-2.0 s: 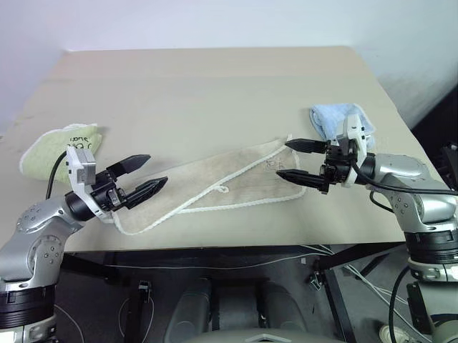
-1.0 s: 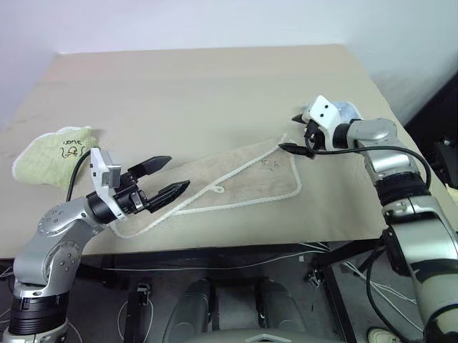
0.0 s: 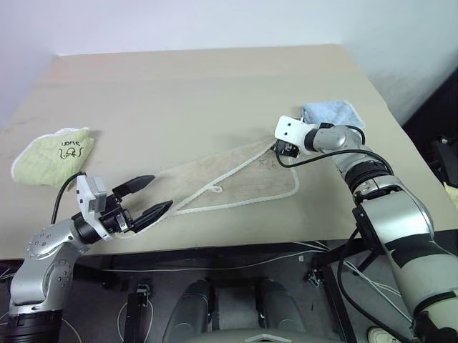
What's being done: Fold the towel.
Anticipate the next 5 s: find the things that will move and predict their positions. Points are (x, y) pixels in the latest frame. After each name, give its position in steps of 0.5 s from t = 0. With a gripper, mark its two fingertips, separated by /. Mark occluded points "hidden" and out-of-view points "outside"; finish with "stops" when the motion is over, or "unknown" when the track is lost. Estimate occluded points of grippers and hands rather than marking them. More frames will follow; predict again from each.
beige towel with white trim: (215, 184) (217, 178) (206, 153) (210, 143) (215, 137) (216, 138) (216, 143) (200, 122) (183, 101) (189, 140) (195, 175)
left gripper: (155, 177)/(173, 202) (152, 175)/(171, 201) (152, 172)/(172, 198) (151, 179)/(170, 206) (160, 190)/(175, 215) (172, 194)/(181, 214) (157, 186)/(160, 188) (111, 118)/(113, 120) (77, 77)/(79, 79) (88, 136)/(90, 137) (95, 186)/(98, 188)
right gripper: (276, 141)/(272, 148) (274, 115)/(272, 119) (276, 52)/(274, 56) (278, 35)/(276, 40) (281, 27)/(279, 32) (281, 28)/(278, 33) (283, 37)/(281, 42) (291, 39)/(289, 44) (302, 63)/(300, 67) (306, 128)/(303, 134) (311, 186)/(307, 193)

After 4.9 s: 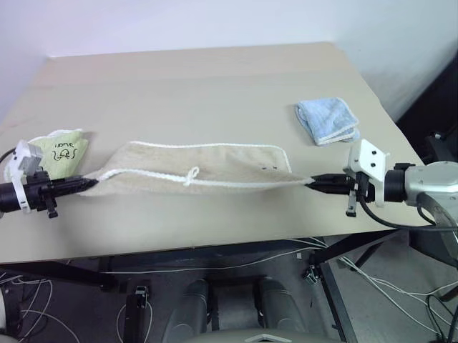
beige towel with white trim: (195, 170) (198, 195) (194, 192) (196, 188) (199, 188) (199, 188) (199, 188) (199, 188) (199, 188) (210, 187) (233, 187)
left gripper: (97, 180)/(99, 182) (91, 212)/(93, 214) (94, 183)/(96, 185) (104, 173)/(106, 174) (96, 177)/(105, 181) (115, 179)/(126, 191) (149, 189)/(158, 207) (169, 191)/(176, 210) (174, 194)/(181, 213) stops
right gripper: (308, 178)/(305, 184) (322, 218)/(317, 225) (311, 198)/(307, 205) (291, 174)/(288, 183) (294, 149)/(287, 168) (310, 166)/(305, 177) (311, 200)/(311, 205) (297, 199)/(300, 213) (291, 194)/(298, 209) (307, 188)/(310, 194) (327, 174)/(329, 178)

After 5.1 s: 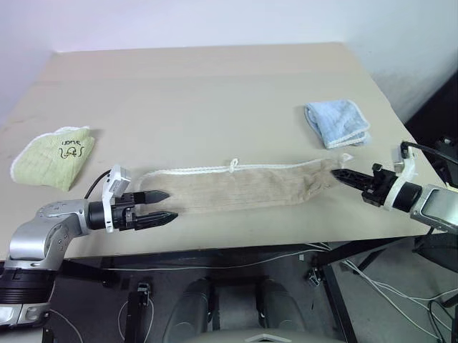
beige towel with white trim: (238, 187) (220, 186) (218, 186) (216, 187) (215, 187) (214, 187) stops
left gripper: (170, 196)/(179, 214) (168, 194)/(177, 214) (167, 191)/(177, 210) (178, 181)/(186, 199) (221, 180)/(226, 189) (256, 184)/(258, 186) (247, 191)/(248, 194) (182, 134)/(200, 160) (127, 189)/(151, 190) (145, 216)/(152, 216) (147, 201)/(155, 192)
right gripper: (331, 171)/(333, 174) (287, 175)/(288, 177) (265, 180)/(258, 187) (258, 177)/(249, 187) (259, 166)/(254, 172) (258, 161)/(256, 163) (250, 165)/(248, 167) (240, 157)/(235, 169) (230, 152)/(221, 182) (233, 154)/(225, 183) (237, 152)/(228, 180)

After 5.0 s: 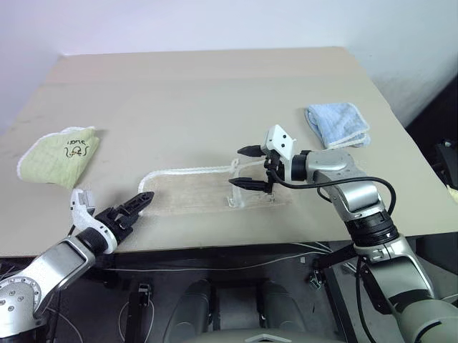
beige towel with white trim: (212, 189) (212, 189) (215, 187) (222, 185) (243, 180) (252, 179) (255, 180) (255, 182) stops
left gripper: (147, 201)/(155, 192) (145, 196)/(150, 189) (145, 191)/(147, 189) (157, 175)/(158, 172) (218, 161)/(220, 159) (263, 164)/(265, 161) (272, 170)/(275, 167) (246, 175)/(252, 170) (252, 176)/(255, 174) (257, 177)/(259, 178) (255, 185)/(256, 187)
right gripper: (237, 152)/(228, 180) (240, 150)/(230, 178) (241, 149)/(230, 177) (248, 146)/(235, 173) (287, 125)/(267, 145) (330, 119)/(303, 133) (342, 122)/(313, 134) (337, 118)/(308, 130) (303, 135)/(286, 143) (269, 152)/(263, 156) (252, 167)/(250, 169)

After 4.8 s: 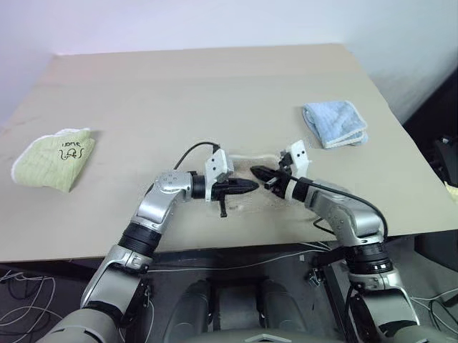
beige towel with white trim: (253, 184) (253, 184) (253, 184) (253, 184) (253, 184) (245, 184) (239, 184) (238, 184) (248, 140) (311, 83) (341, 84)
left gripper: (258, 184)/(259, 186) (250, 185)/(252, 187) (230, 154)/(239, 162) (204, 145)/(219, 160) (194, 165)/(211, 183) (192, 177)/(210, 195) (192, 178)/(210, 197) (168, 156)/(190, 170) (167, 152)/(188, 163) (171, 150)/(191, 159) (174, 152)/(195, 160)
right gripper: (251, 167)/(250, 169) (252, 167)/(251, 169) (262, 155)/(252, 166) (283, 159)/(269, 171) (285, 174)/(282, 179) (270, 176)/(276, 178) (253, 176)/(260, 179) (246, 181)/(249, 182) (253, 138)/(256, 141) (312, 79)/(314, 83) (341, 75)/(342, 79)

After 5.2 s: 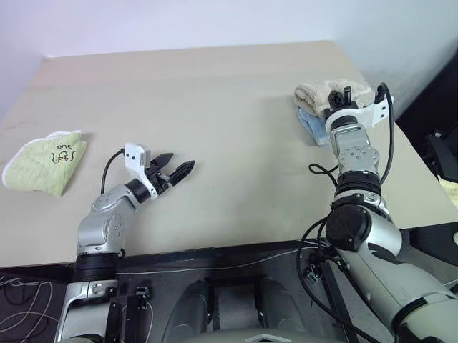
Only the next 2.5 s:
left gripper: (174, 154)/(195, 161) (172, 156)/(193, 163) (169, 157)/(191, 164) (165, 153)/(188, 159) (167, 149)/(190, 154) (172, 146)/(195, 152)
right gripper: (334, 91)/(336, 96) (331, 103)/(333, 107) (330, 108)/(332, 112) (326, 112)/(329, 119) (347, 106)/(344, 123) (371, 107)/(365, 127)

